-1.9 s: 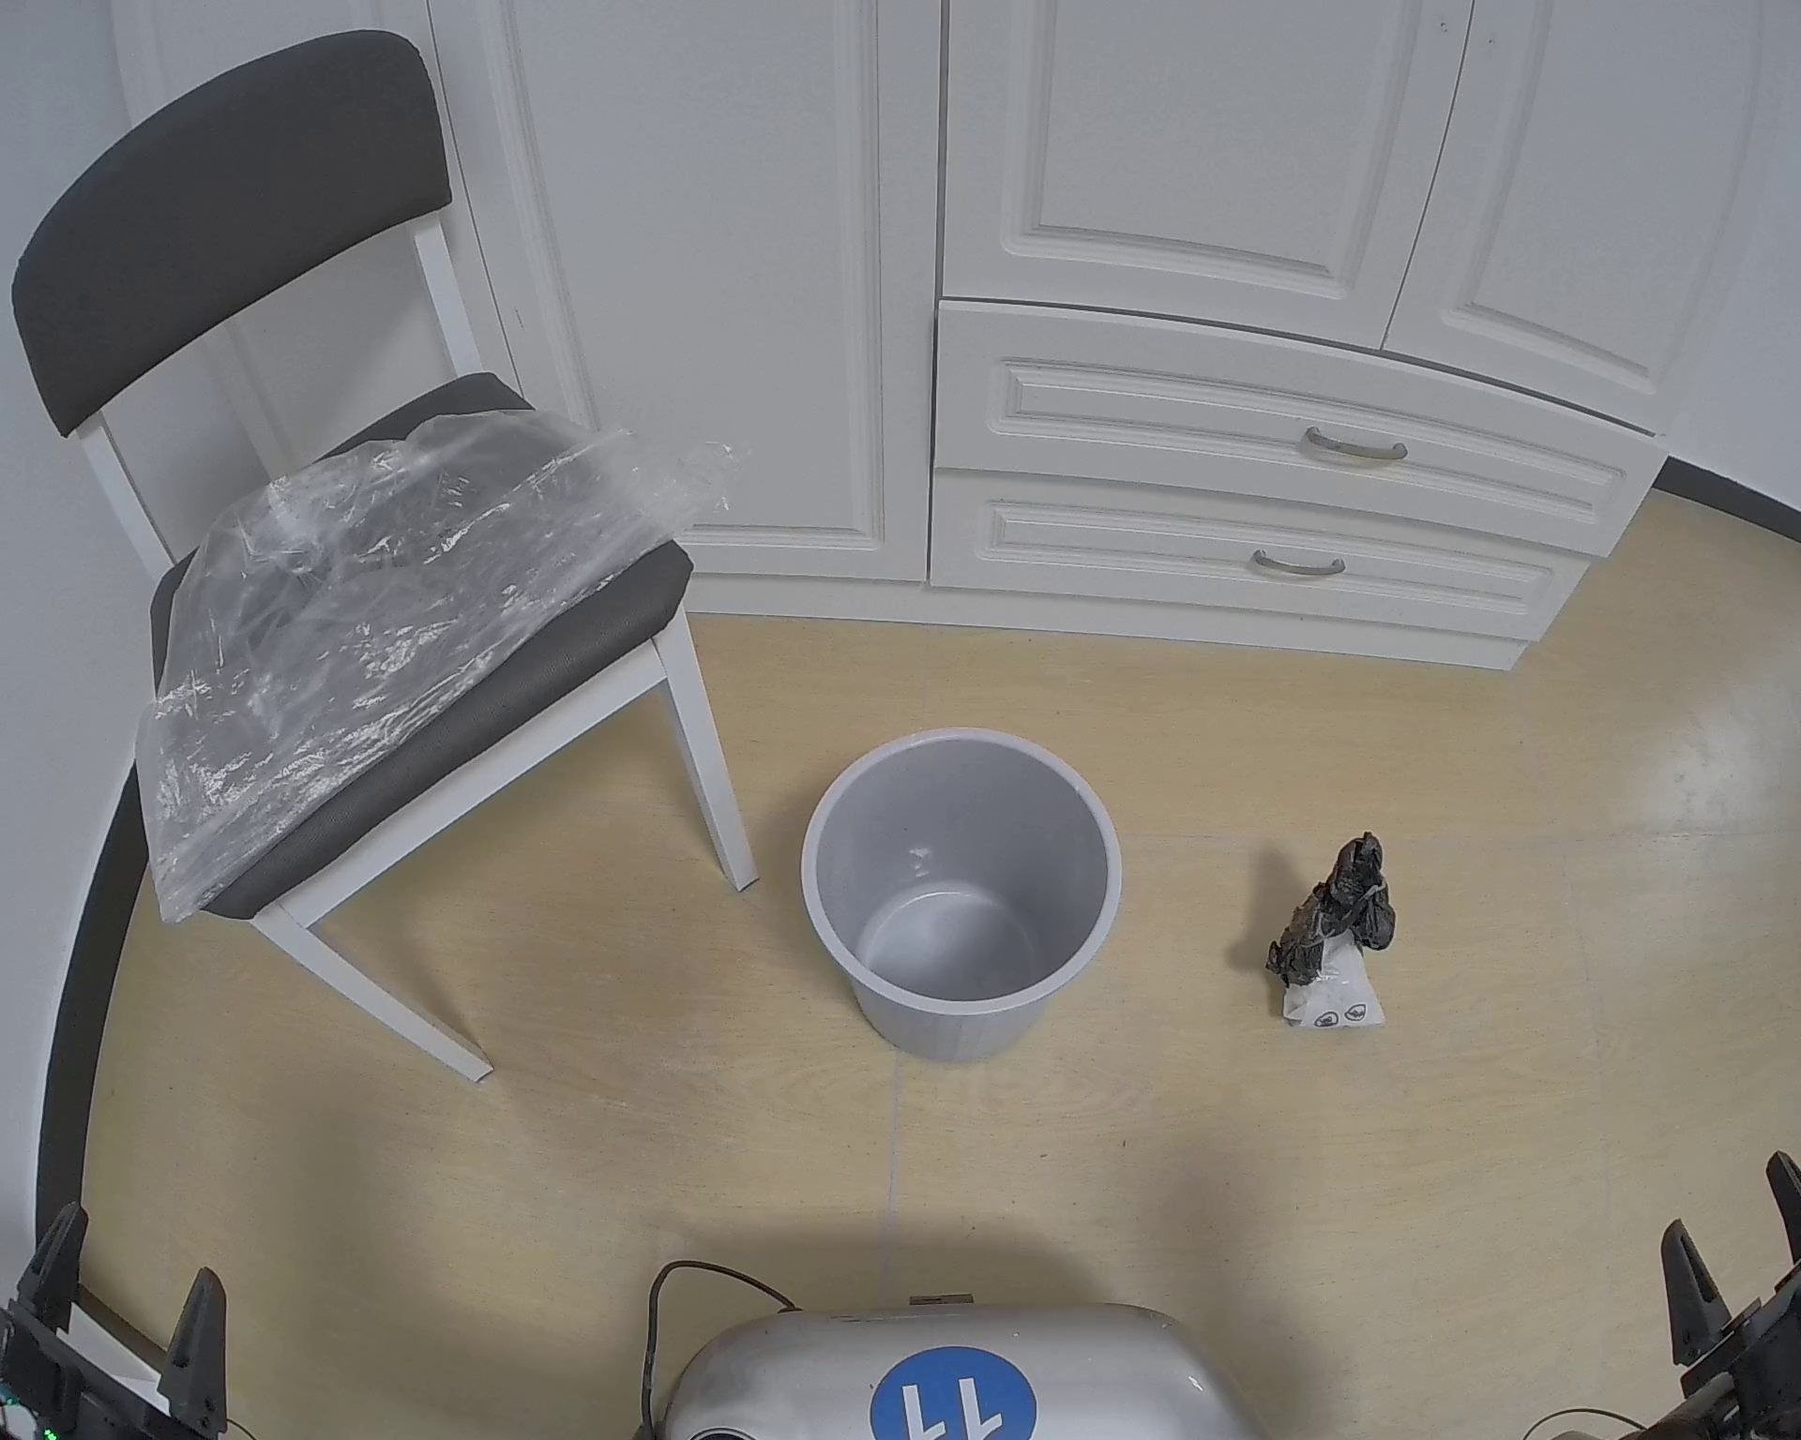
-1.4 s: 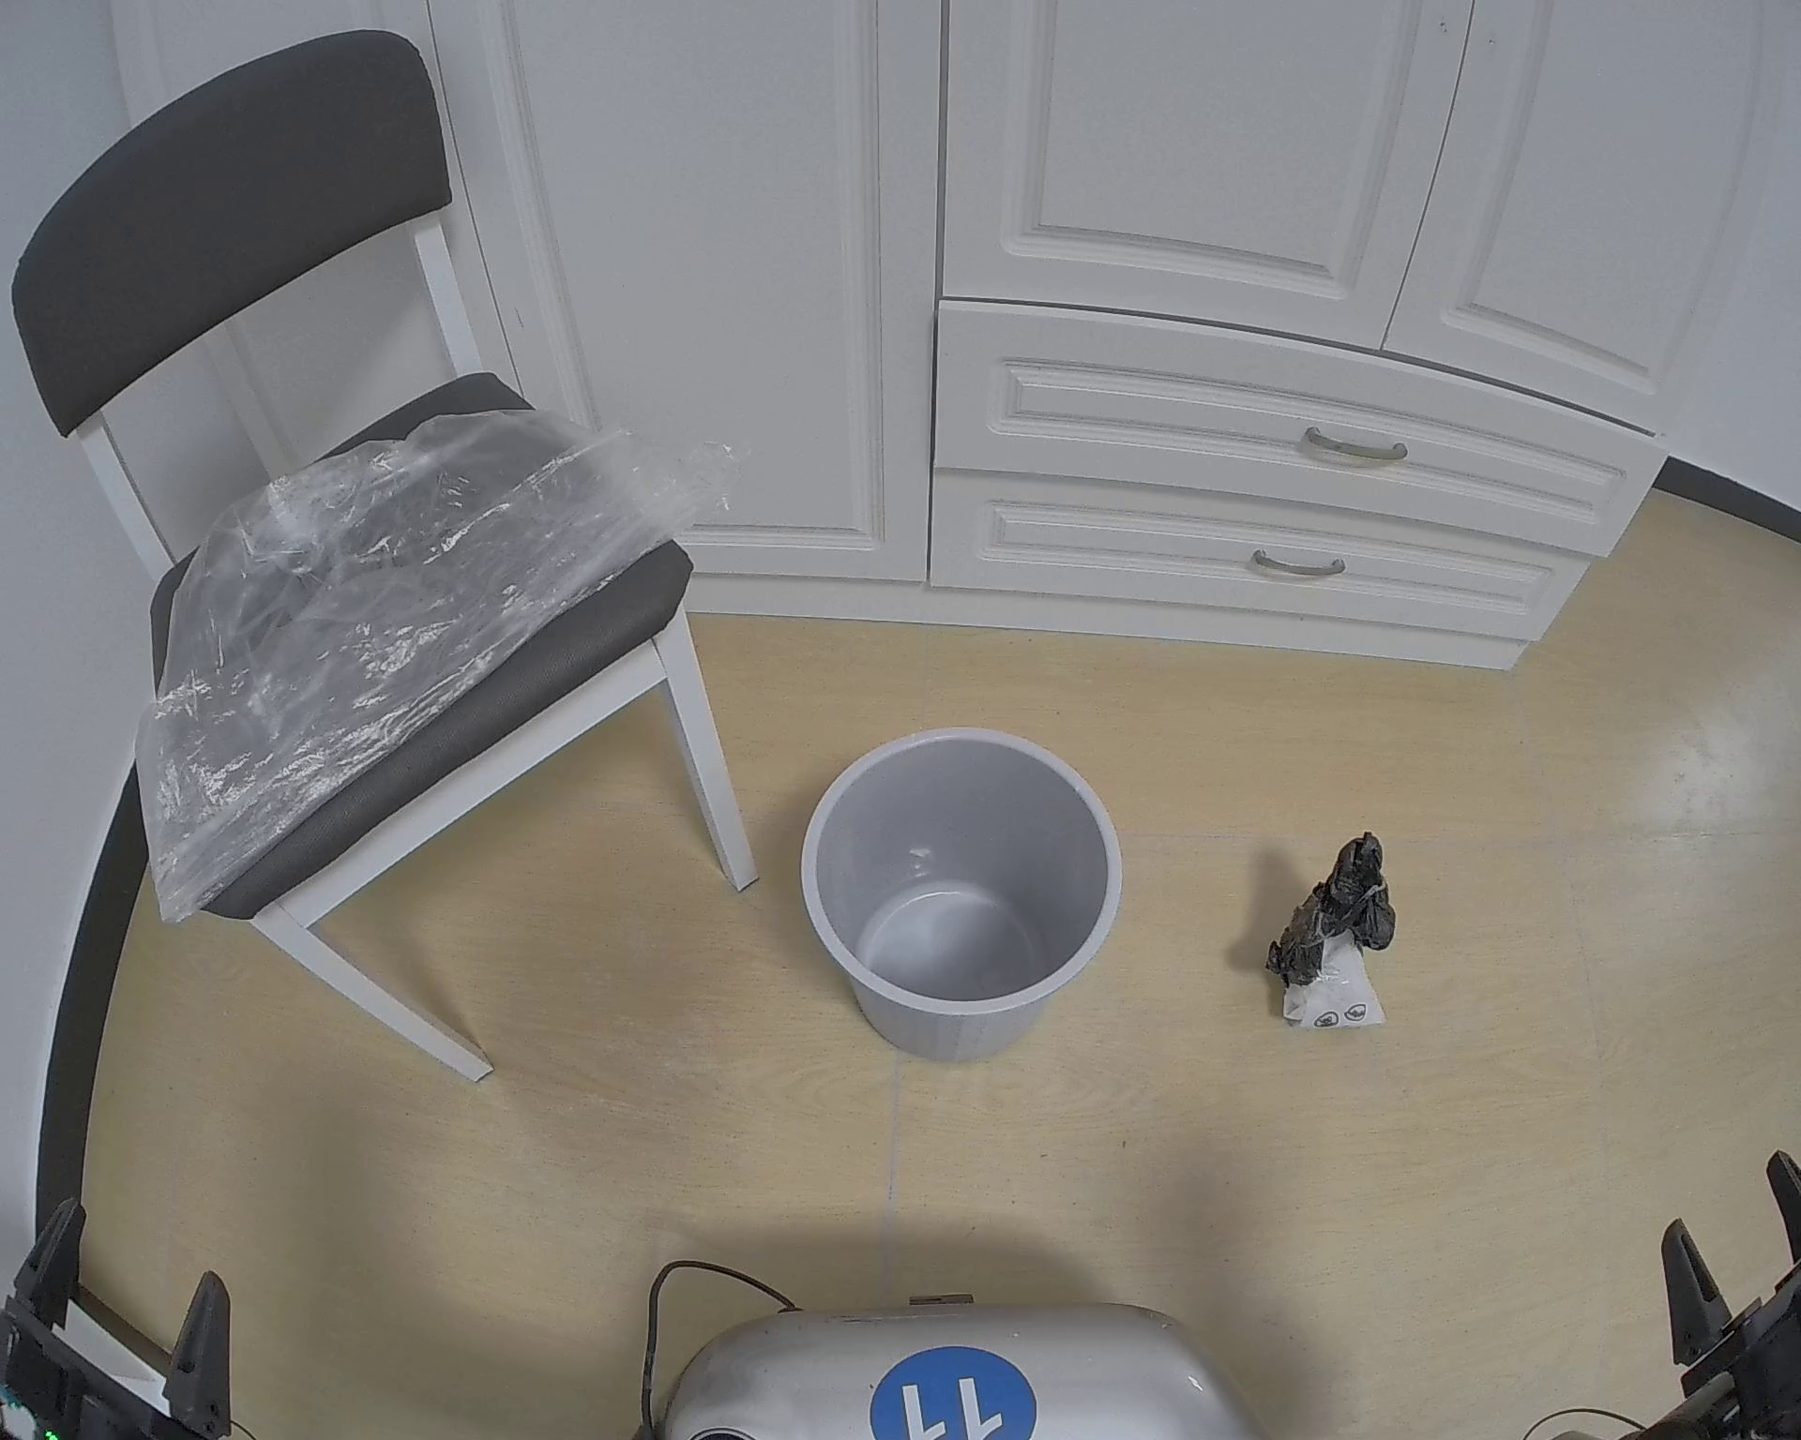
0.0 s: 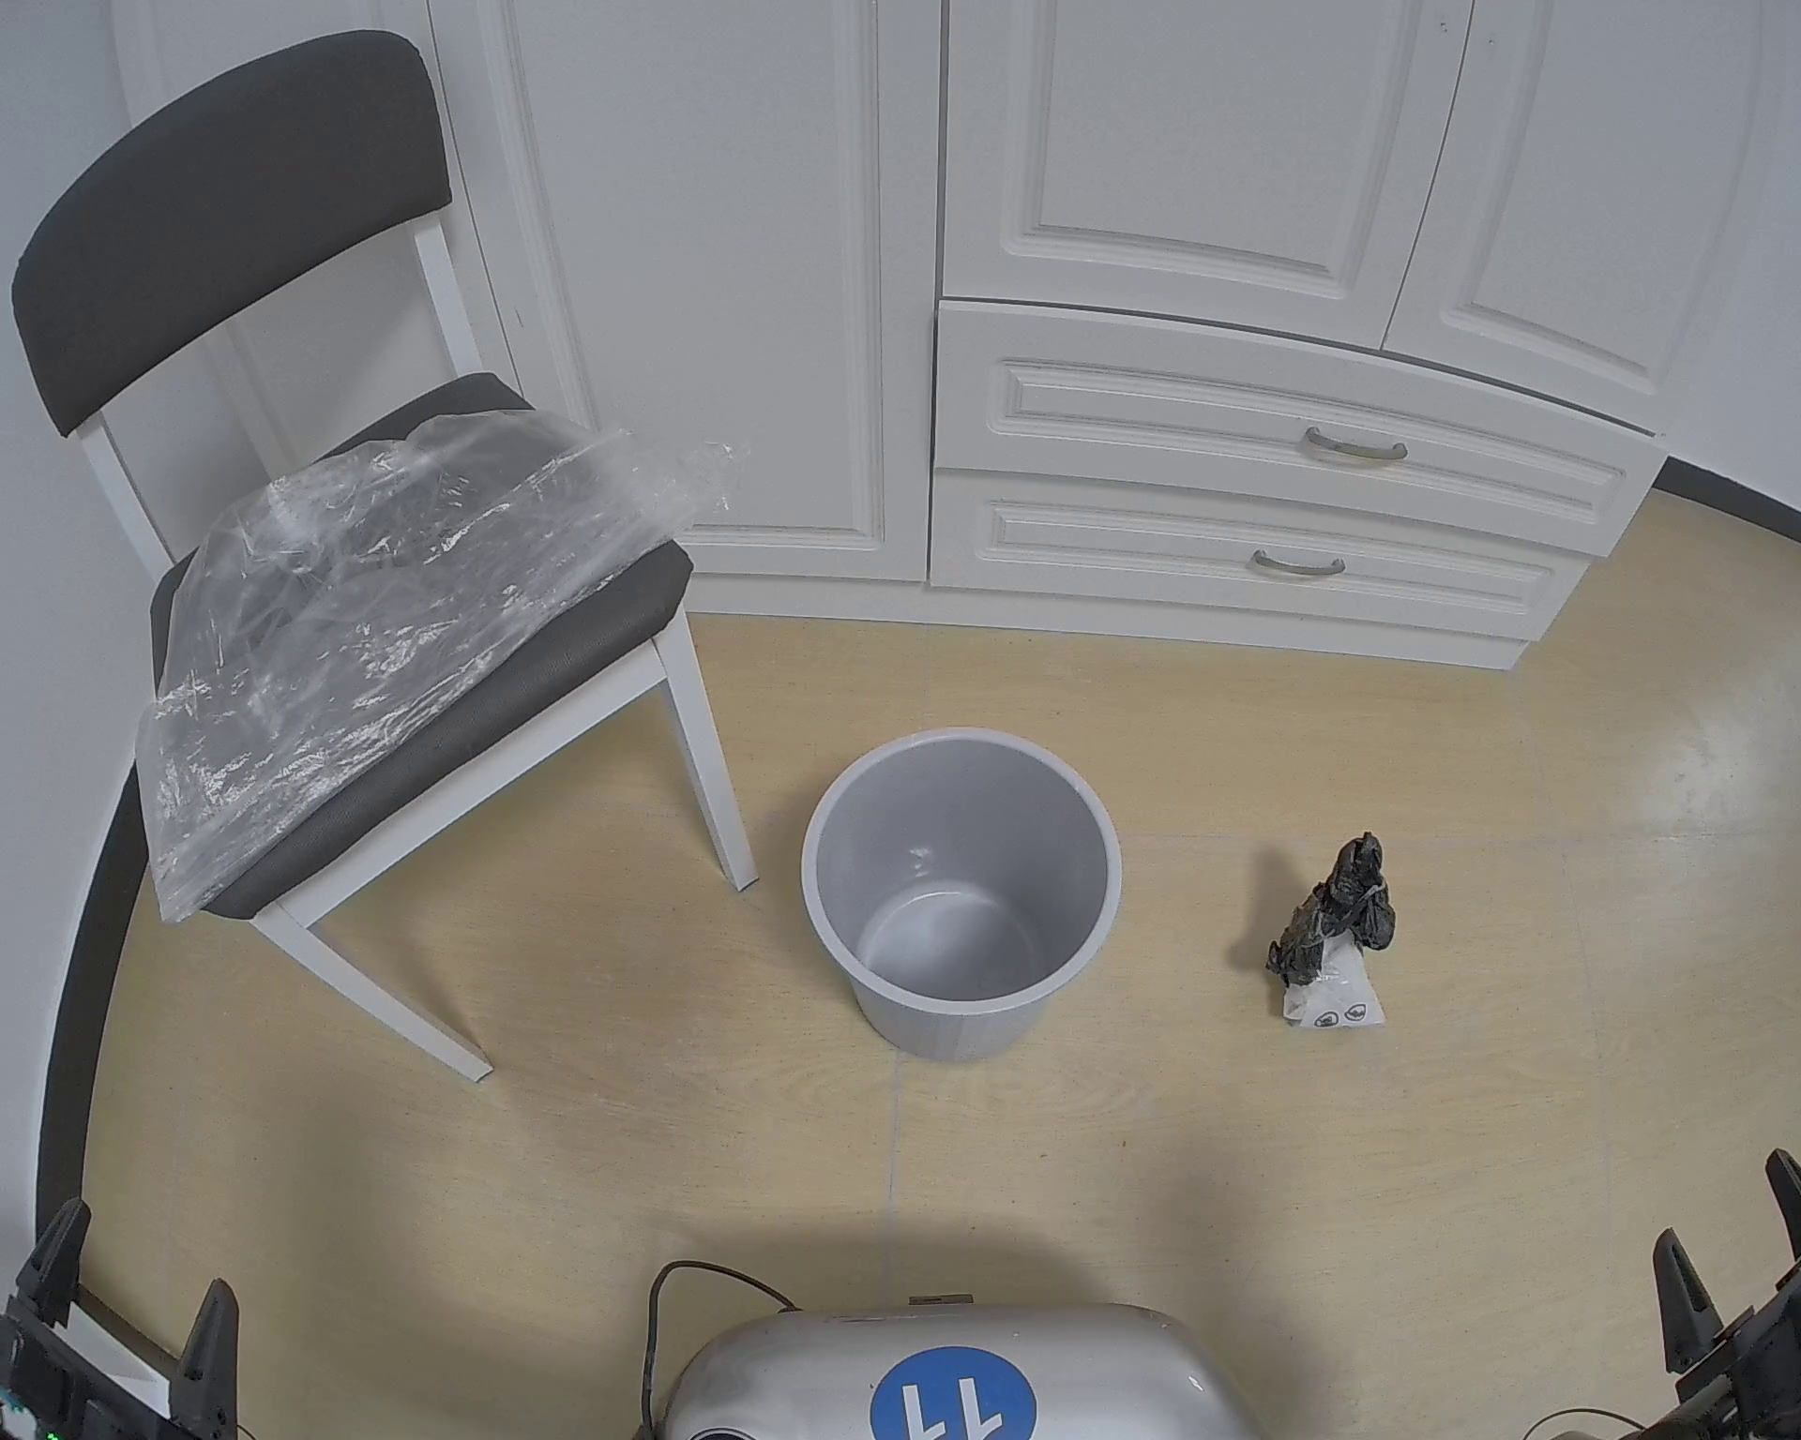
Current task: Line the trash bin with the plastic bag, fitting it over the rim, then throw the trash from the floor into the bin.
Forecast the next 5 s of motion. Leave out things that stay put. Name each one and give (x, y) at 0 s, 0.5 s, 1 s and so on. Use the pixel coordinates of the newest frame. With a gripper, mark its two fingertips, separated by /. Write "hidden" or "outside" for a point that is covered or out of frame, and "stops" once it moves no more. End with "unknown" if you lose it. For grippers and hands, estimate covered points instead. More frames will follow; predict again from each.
robot's left gripper: (85, 1207)/(220, 1283) (25, 1150)/(97, 1195) (42, 1126)/(175, 1217) (16, 932)/(149, 966) (47, 935)/(177, 995) (34, 901)/(142, 956) (52, 871)/(153, 914) (103, 872)/(205, 901) (104, 881)/(206, 911) stops
robot's right gripper: (1668, 1235)/(1771, 1159) (1731, 1180)/outside (1722, 1137)/outside (1691, 811)/(1764, 762) (1527, 684)/(1629, 720) (1450, 740)/(1562, 767) (1415, 772)/(1530, 787) (1414, 768)/(1529, 783) (1415, 768)/(1531, 782) (1411, 784)/(1529, 787) (1412, 785)/(1529, 787)

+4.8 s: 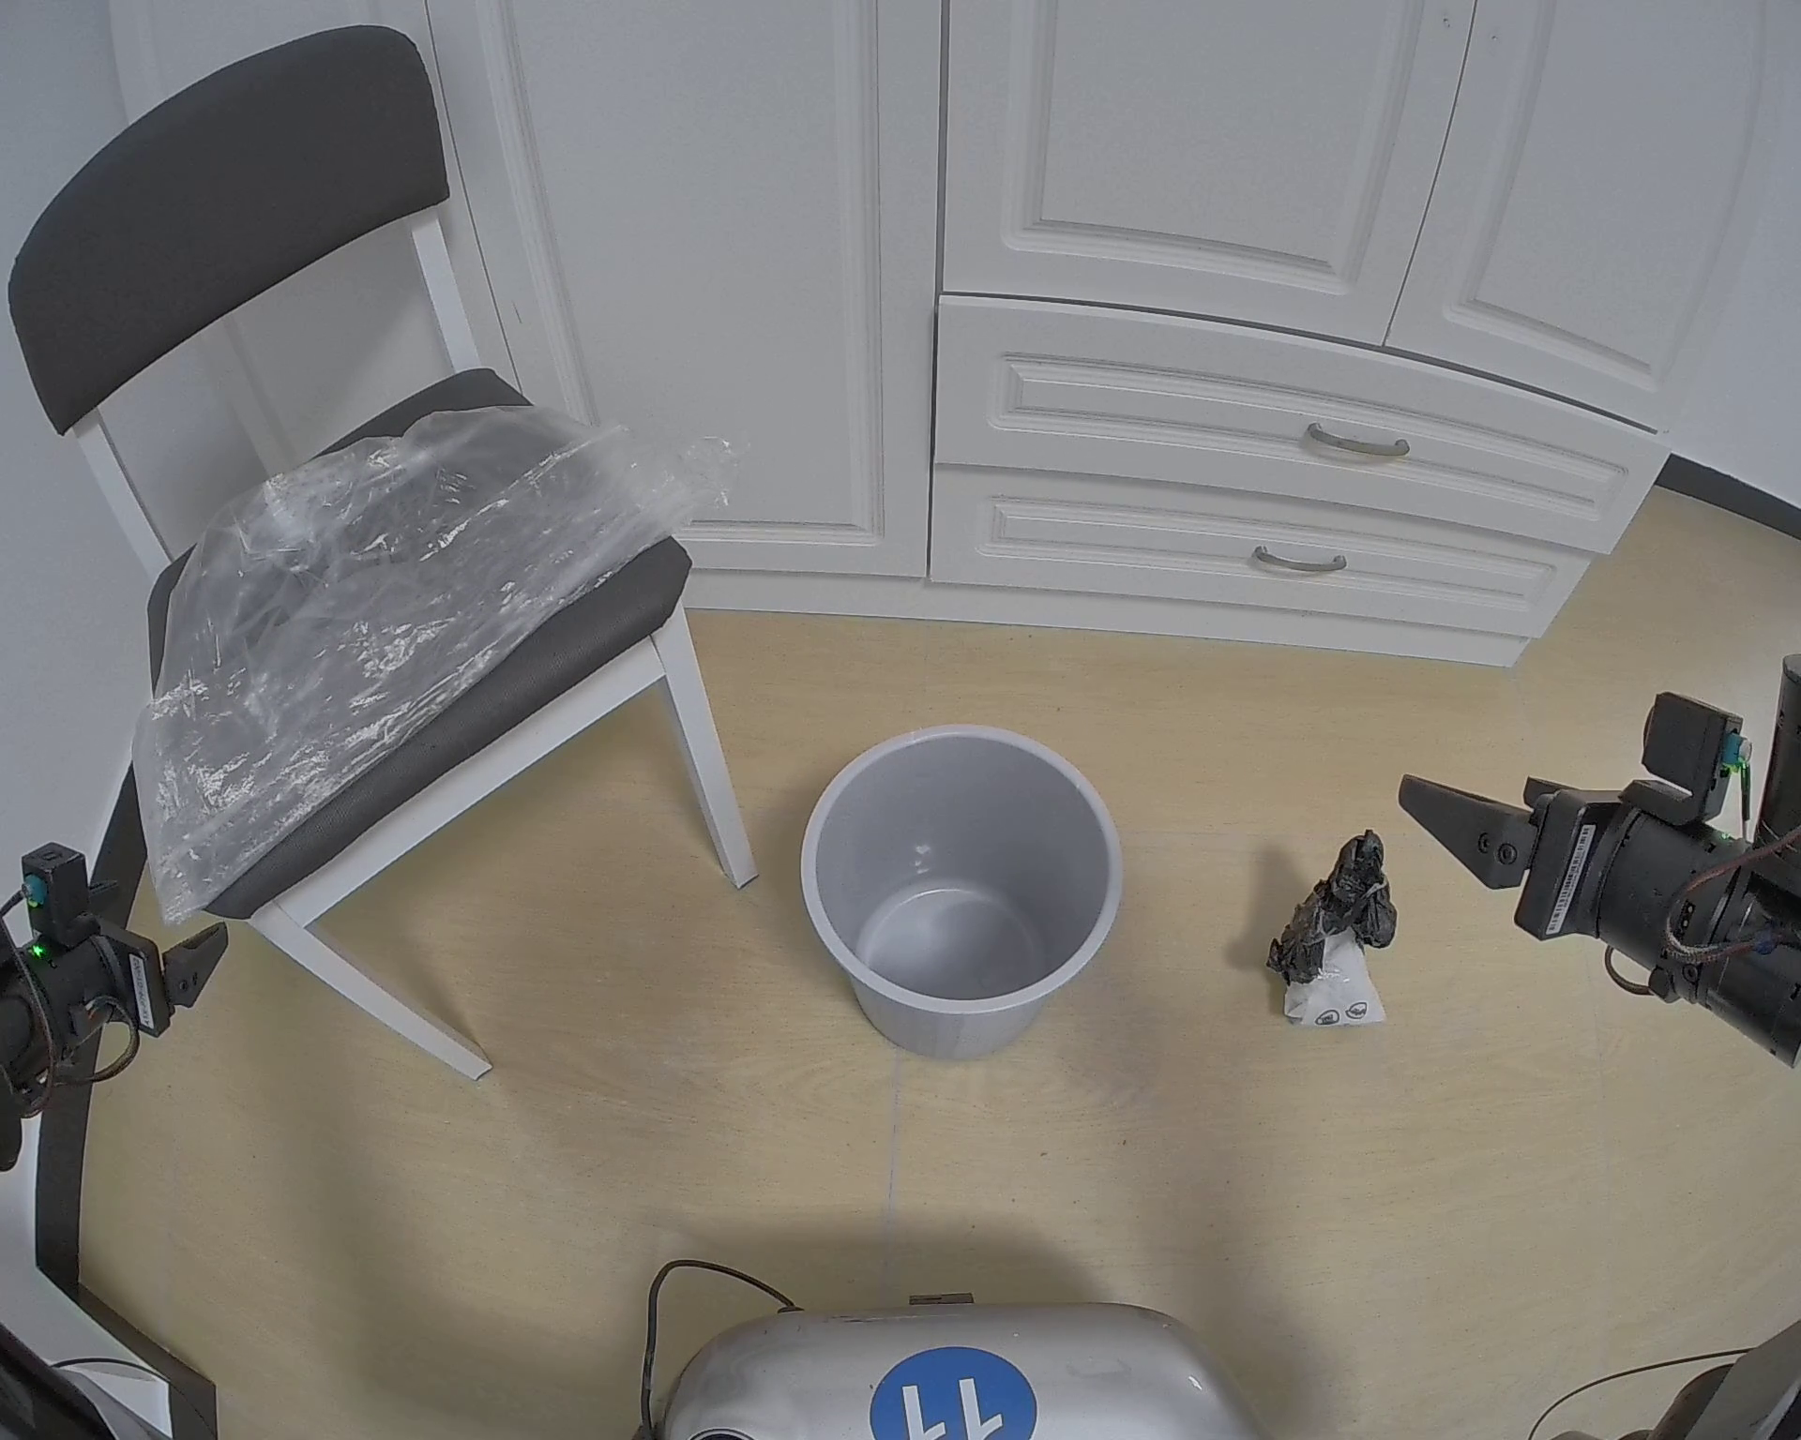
robot's left gripper: (115, 891)/(218, 929) (79, 834)/(180, 859) (87, 834)/(186, 859) (111, 877)/(212, 917) (96, 851)/(190, 865) (106, 846)/(196, 863) (107, 851)/(196, 864) (63, 797)/(147, 795) (72, 812)/(155, 811) (76, 816)/(159, 821) (89, 838)/(170, 843)

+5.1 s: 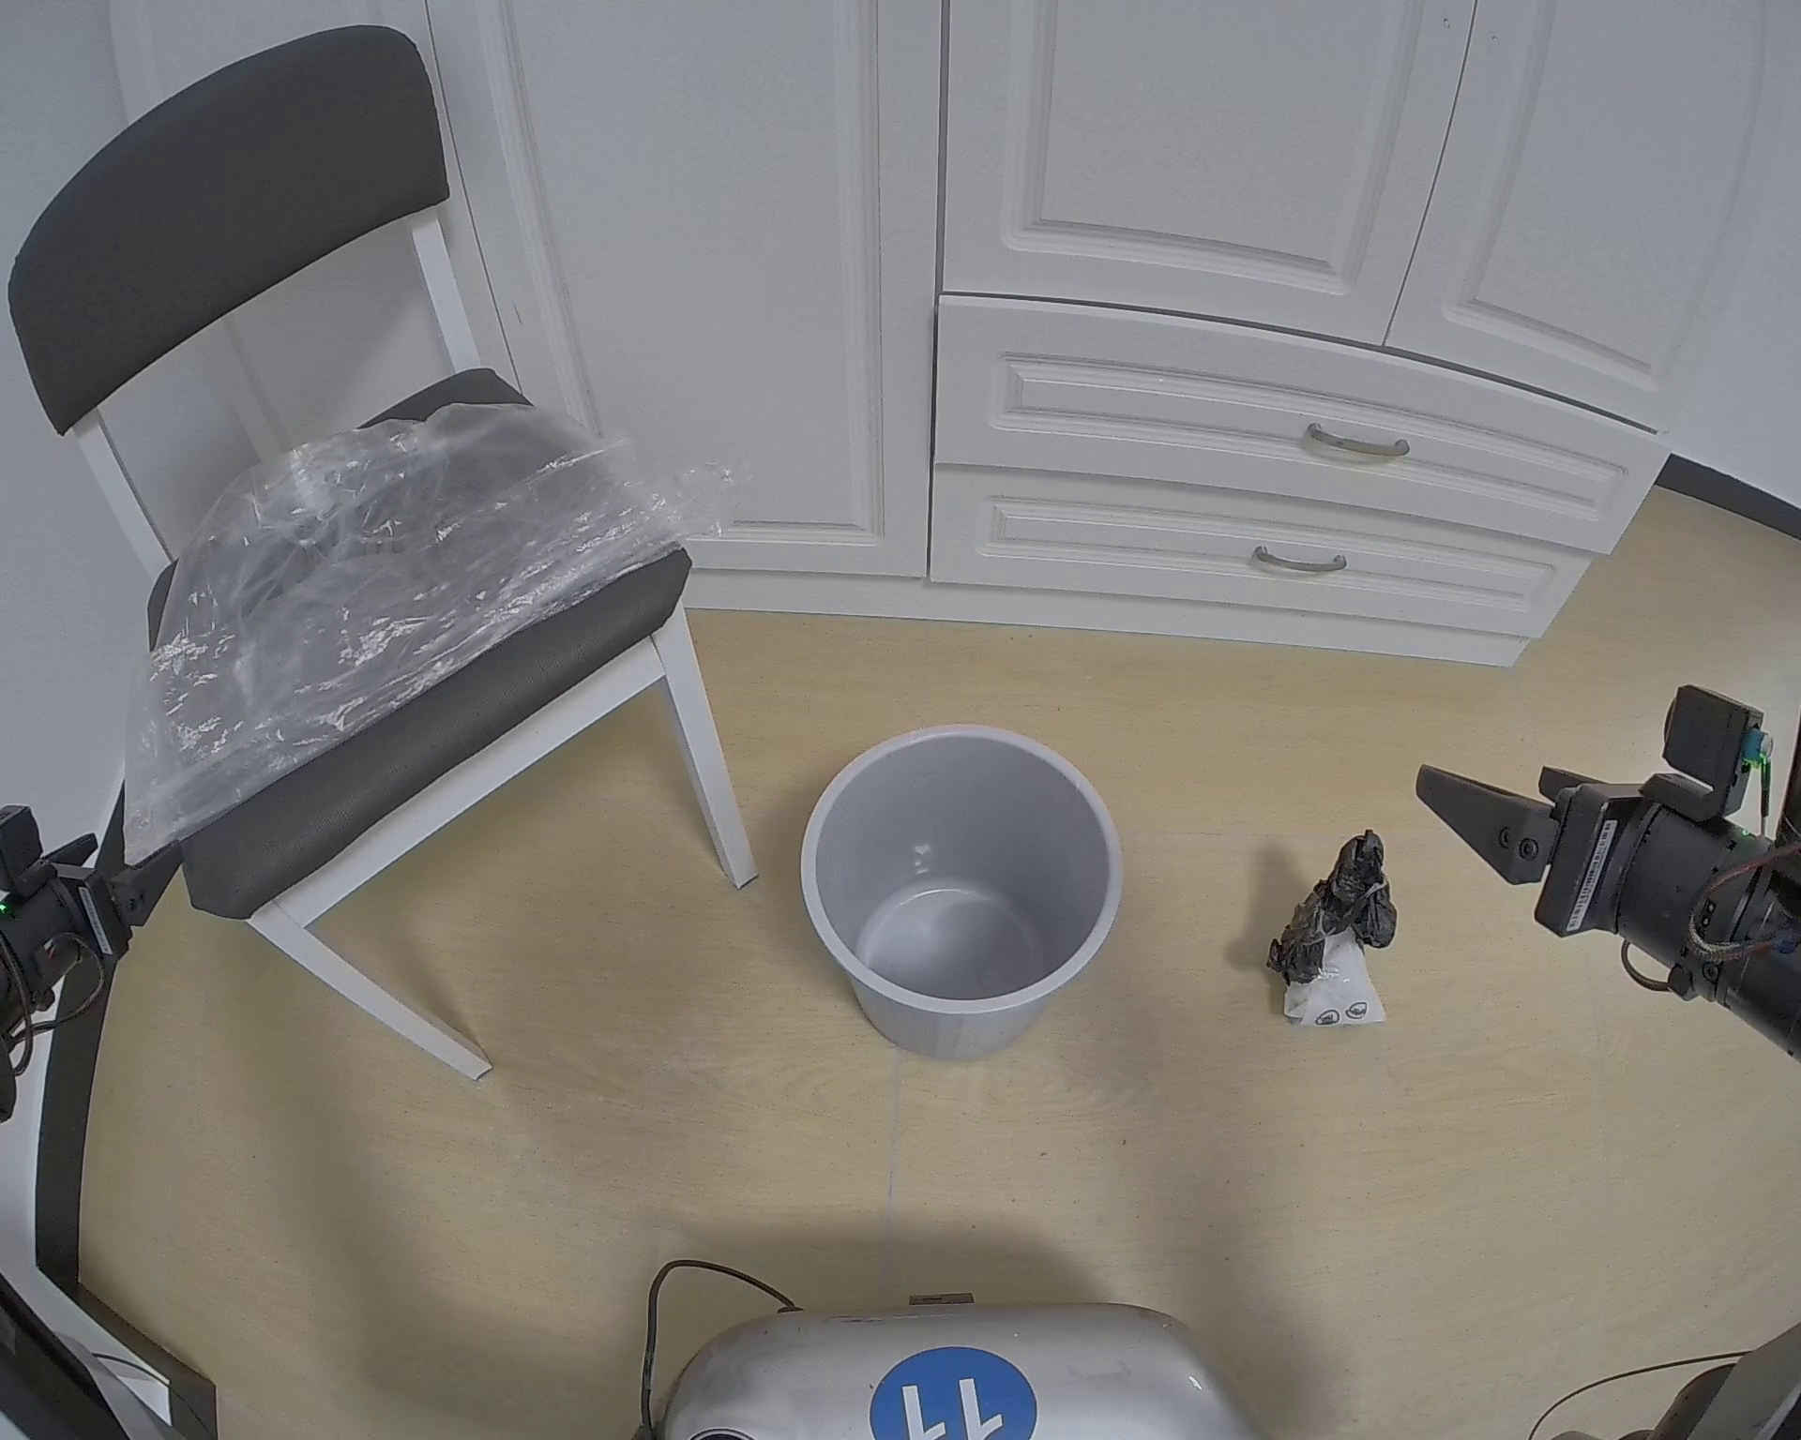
clear plastic bag: (388, 585) (388, 582) (392, 573) (394, 568) (401, 563) (420, 553) (445, 543) (501, 565) (495, 644) (467, 790) (456, 956)
robot's left gripper: (92, 842)/(173, 848) (80, 845)/(163, 842) (71, 795)/(150, 779) (91, 795)/(145, 785) (109, 752)/(113, 751) (115, 730)/(119, 730) (159, 663)/(162, 663) (228, 577)/(230, 579) (155, 604)/(154, 610) (85, 639)/(80, 649) (61, 675)/(54, 688)
robot's right gripper: (1428, 777)/(1544, 778) (1427, 778)/(1543, 779) (1427, 771)/(1543, 773) (1426, 774)/(1542, 775) (1427, 780)/(1544, 779) (1430, 767)/(1546, 769) (1329, 736)/(1457, 736) (1186, 826)/(1331, 802) (1098, 890)/(1256, 853) (1042, 960)/(1206, 906) (933, 1111)/(1101, 1041)

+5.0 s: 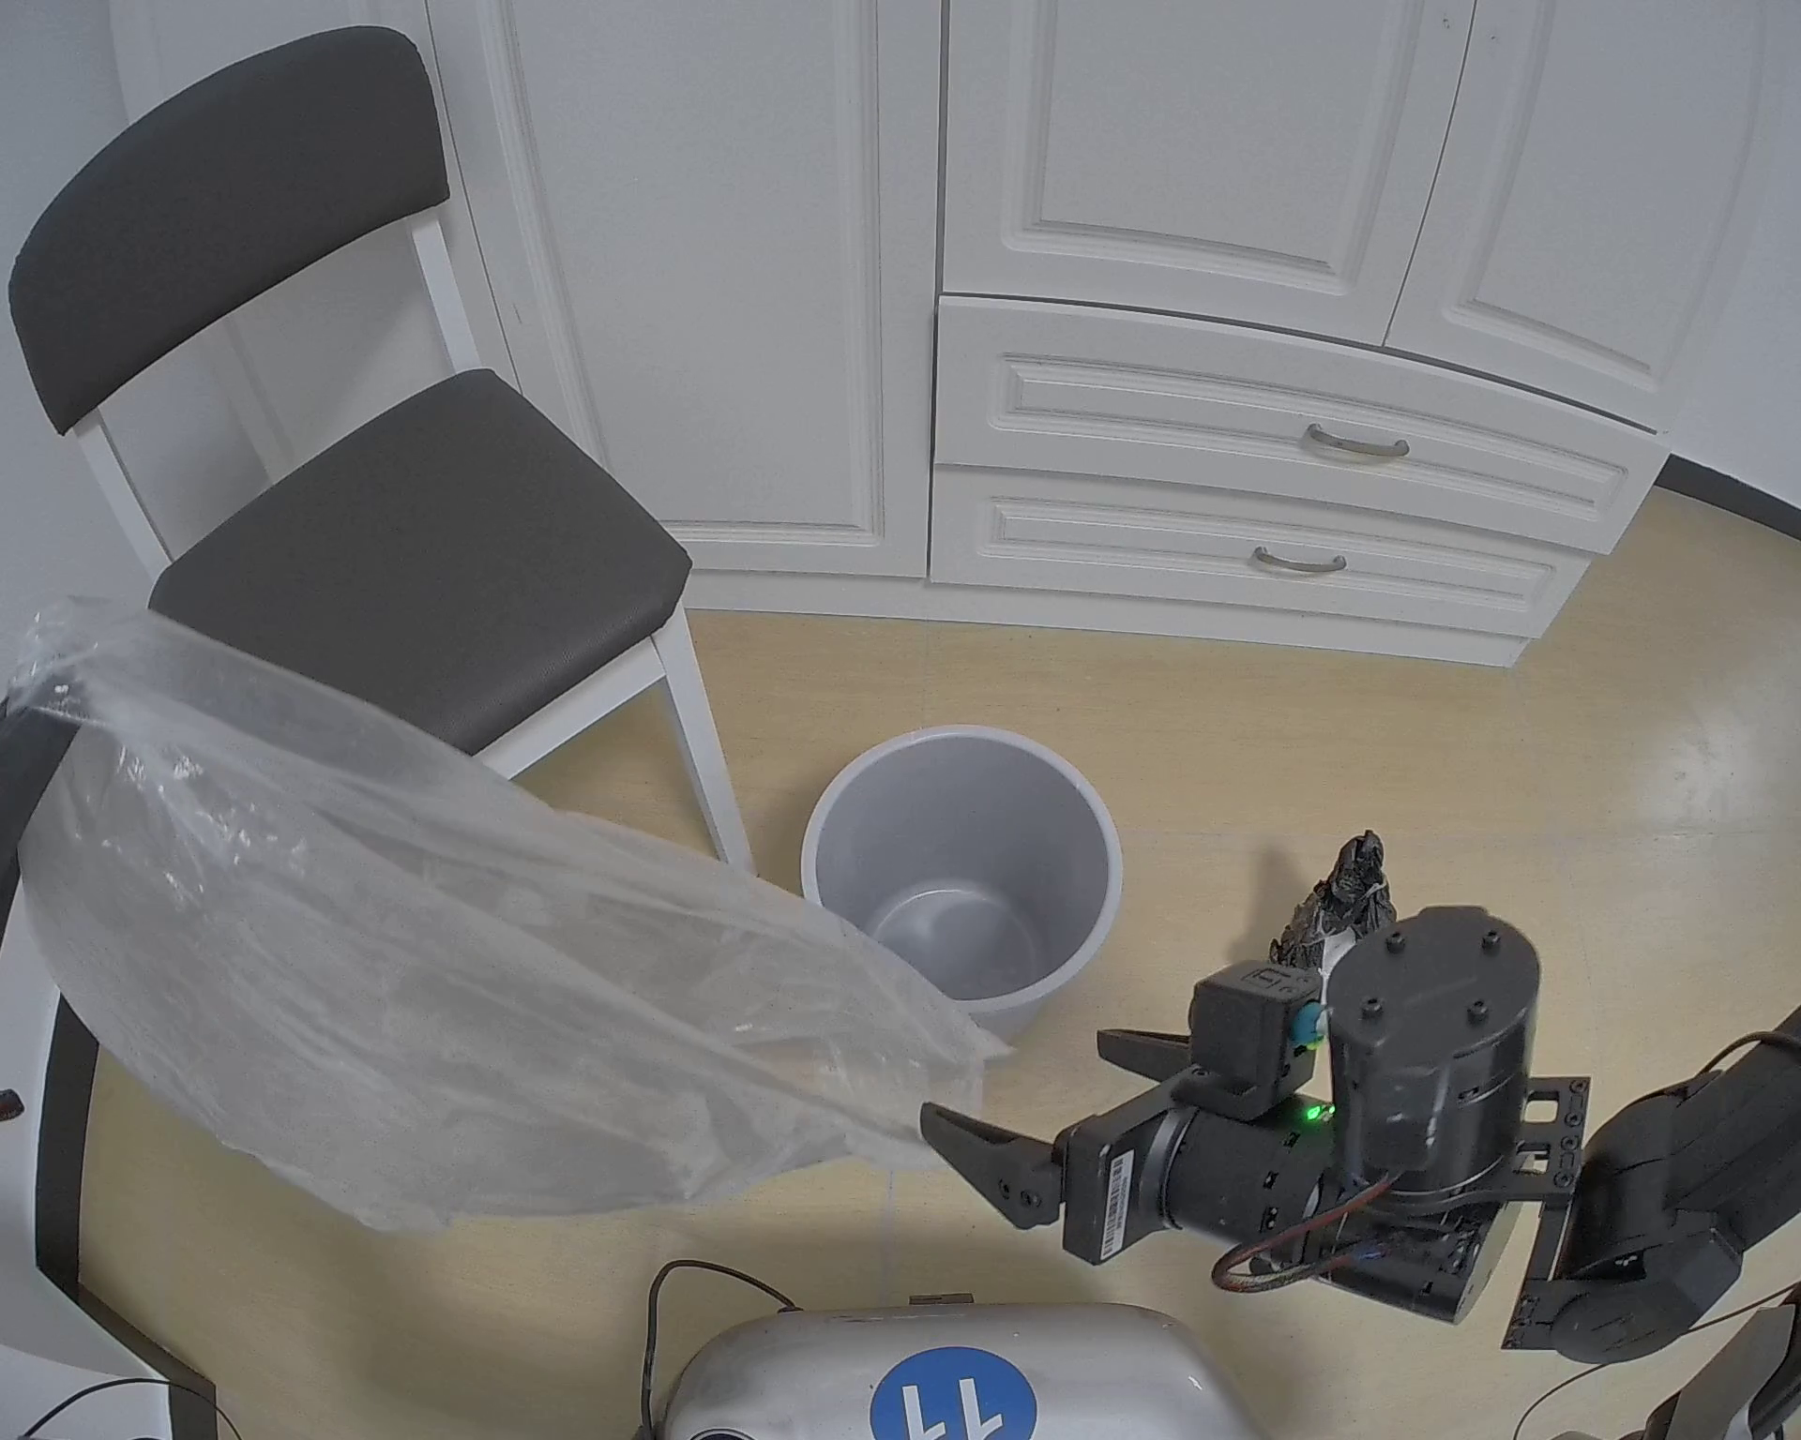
clear plastic bag: (456, 956) (456, 1043) (439, 1052) (417, 1015) (417, 1004) (430, 1001) (499, 971) (729, 920) (999, 863) (1043, 819) (1042, 821)
robot's left gripper: (61, 675)/(54, 688) (22, 661)/(13, 674) outside outside outside outside outside (191, 880)/(182, 895) (552, 885)/(552, 888) (659, 814)/(664, 816) (720, 978)/(727, 982)
robot's right gripper: (933, 1111)/(1101, 1041) (920, 1212)/(1081, 1124) (926, 1238)/(1082, 1146) (888, 1214)/(1045, 1128) (873, 1196)/(1027, 1113) (890, 1184)/(1001, 1125) (966, 1101)/(974, 1097) (1178, 839)/(1186, 837) (1300, 629)/(1309, 630) (1307, 591)/(1315, 593) (1215, 515)/(1224, 519)

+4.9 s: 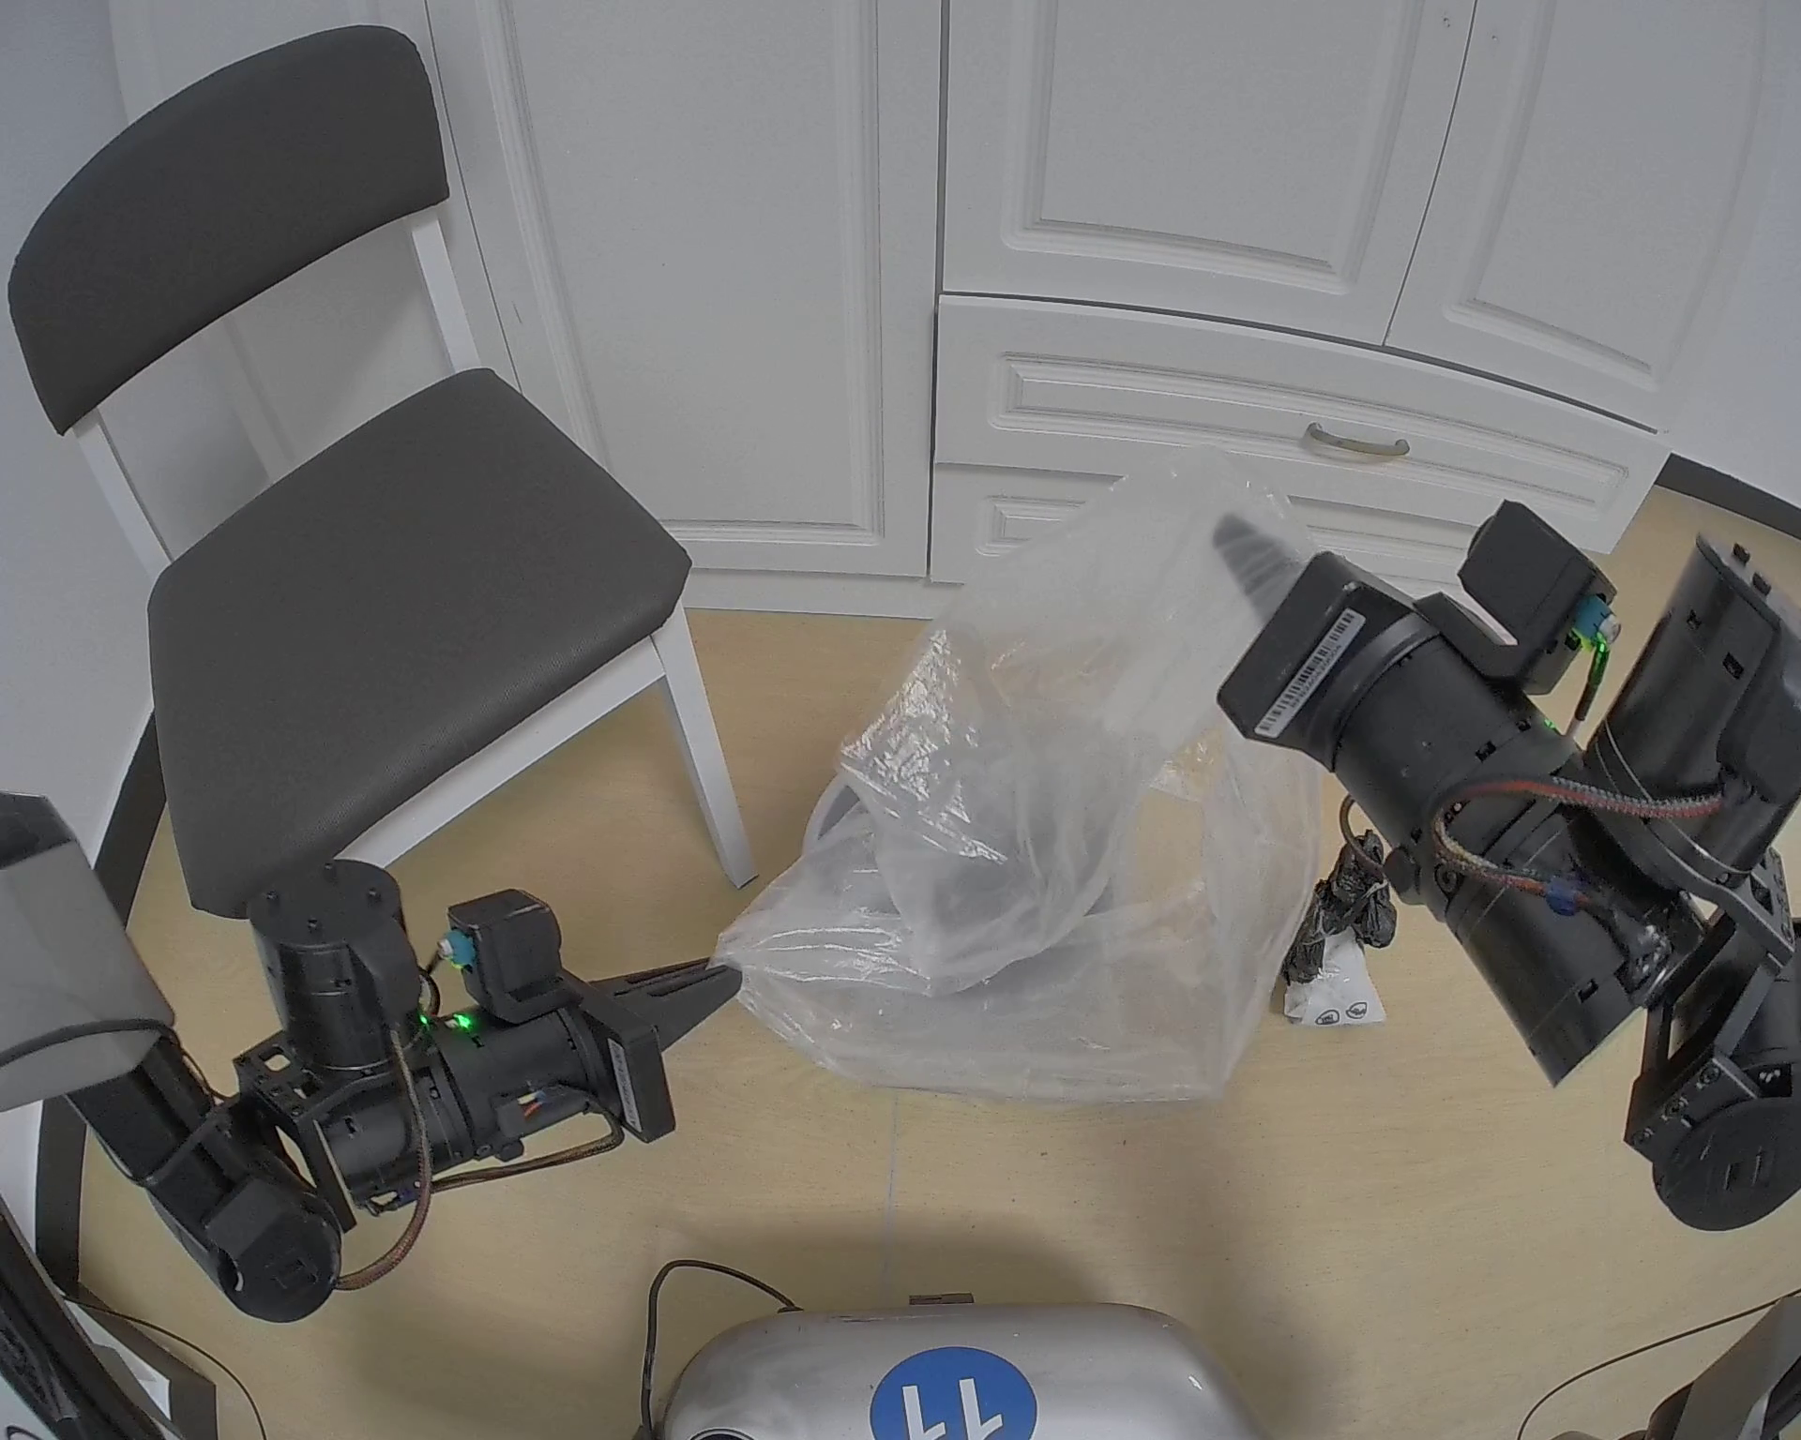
clear plastic bag: (1050, 821) (1010, 818) (1019, 824) (1016, 830) (1005, 818) (992, 773) (993, 742) (1013, 732) (1013, 708) stops
robot's left gripper: (728, 969)/(735, 973) (726, 999)/(763, 1017) (726, 990)/(861, 1058) (796, 1079)/(932, 1166) (800, 1091)/(946, 1175) (674, 990)/(819, 1054) (691, 922)/(836, 950) (700, 969)/(836, 999) (665, 872)/(789, 855) (703, 888)/(819, 857) (714, 898)/(832, 867)
robot's right gripper: (1226, 525)/(1234, 529) (1181, 538)/(1190, 542) (1149, 539)/(1159, 543) (1136, 516)/(1145, 520) (1135, 507)/(1145, 512) (1167, 478)/(1176, 484) (1158, 492)/(1168, 498) (1186, 461)/(1196, 467) (1177, 465)/(1187, 471) (1184, 463)/(1193, 469) (1165, 477)/(1175, 483)

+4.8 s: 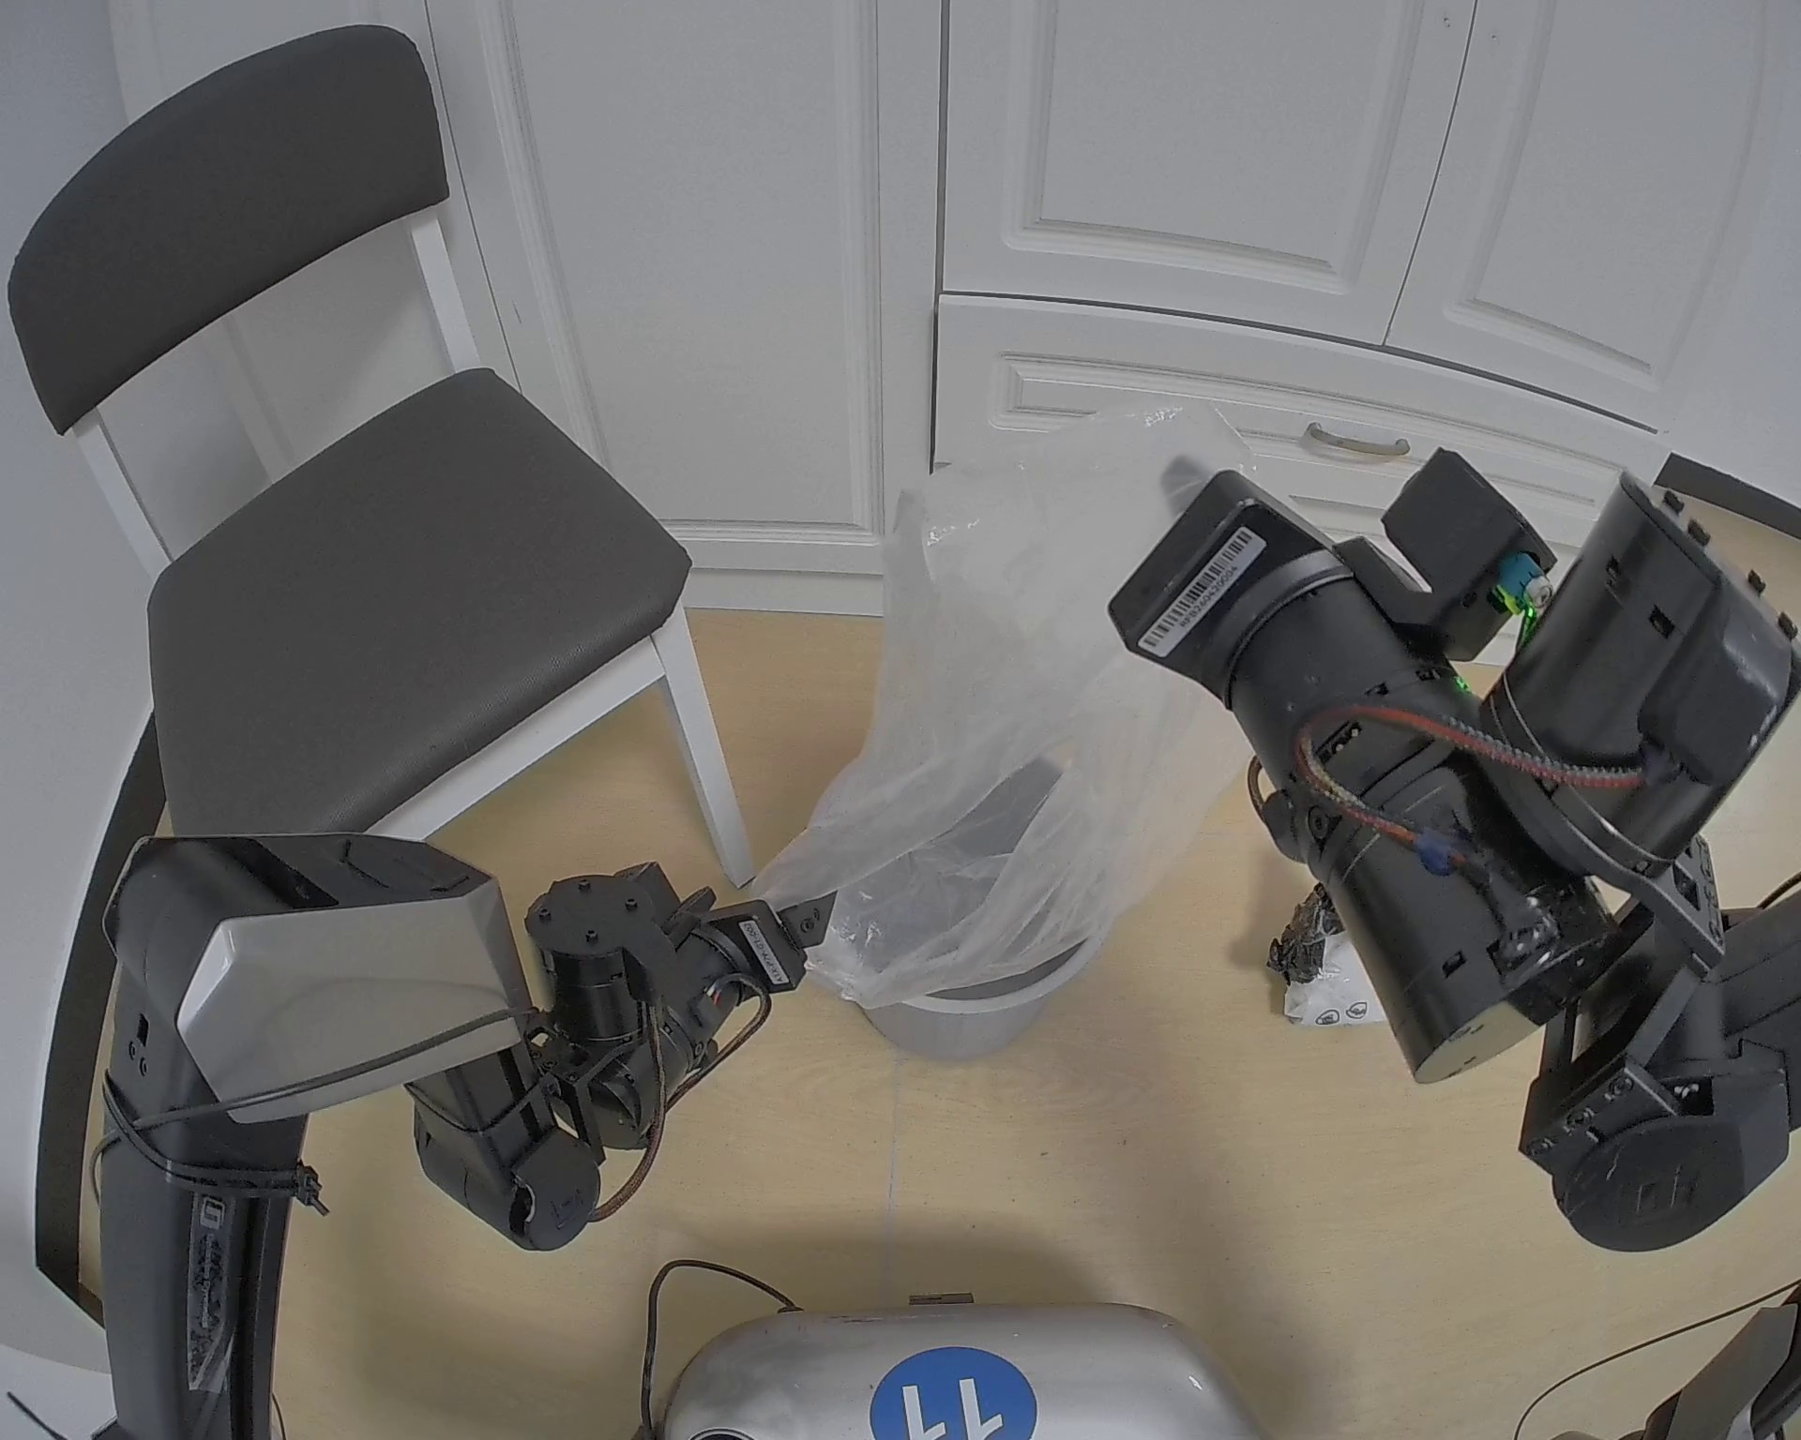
clear plastic bag: (1019, 703) (1019, 722) (1013, 738) (1014, 785) (1016, 807) (1000, 815) (991, 823) (993, 820) (1011, 825) (1056, 840) (1022, 849)
robot's left gripper: (710, 895)/(828, 865) (733, 910)/(853, 883) (790, 917)/(820, 911) (806, 901)/(814, 899) (755, 773)/(763, 772) (672, 769)/(681, 770) (615, 744)/(624, 745) (594, 724)/(603, 725) (648, 737)/(657, 739) (872, 701)/(883, 706) (926, 671)/(937, 676)
robot's right gripper: (1179, 469)/(1188, 475) (1142, 489)/(1152, 494) (1137, 501)/(1147, 506) (1222, 564)/(1231, 568) (1318, 658)/(1327, 658) (1381, 744)/(1389, 743) (1410, 794)/(1419, 792) (1422, 811)/(1430, 808) (1394, 771)/(1402, 768) (1308, 722)/(1317, 719) (1128, 808)/(1138, 805)

